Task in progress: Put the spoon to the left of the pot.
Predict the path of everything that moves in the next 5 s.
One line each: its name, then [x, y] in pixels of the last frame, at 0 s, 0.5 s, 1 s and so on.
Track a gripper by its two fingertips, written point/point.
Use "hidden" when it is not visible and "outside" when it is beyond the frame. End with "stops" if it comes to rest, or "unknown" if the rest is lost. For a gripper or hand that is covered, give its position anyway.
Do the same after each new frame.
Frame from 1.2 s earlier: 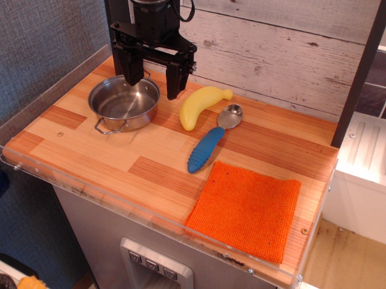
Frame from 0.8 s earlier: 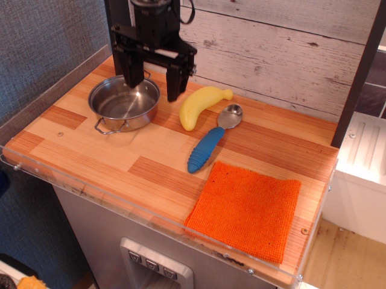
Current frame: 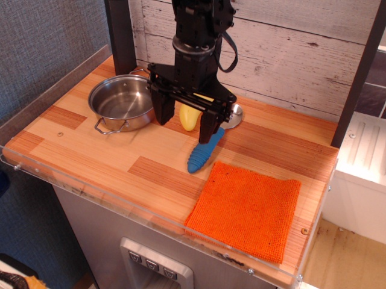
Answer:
spoon with blue handle: [215, 138] [215, 138] [215, 138] [215, 138] [205, 119] [193, 95] [156, 84] [82, 90] [44, 100] [58, 115] [62, 121]
black robot gripper: [163, 124]/[204, 143] [157, 142]/[198, 158] [166, 145]/[208, 158] [173, 146]/[215, 159] [170, 131]/[204, 141] [165, 110]/[190, 119] [131, 100]/[151, 107] [56, 104]/[76, 111] [17, 113]/[37, 120] [33, 128]/[52, 134] [33, 123]/[59, 133]

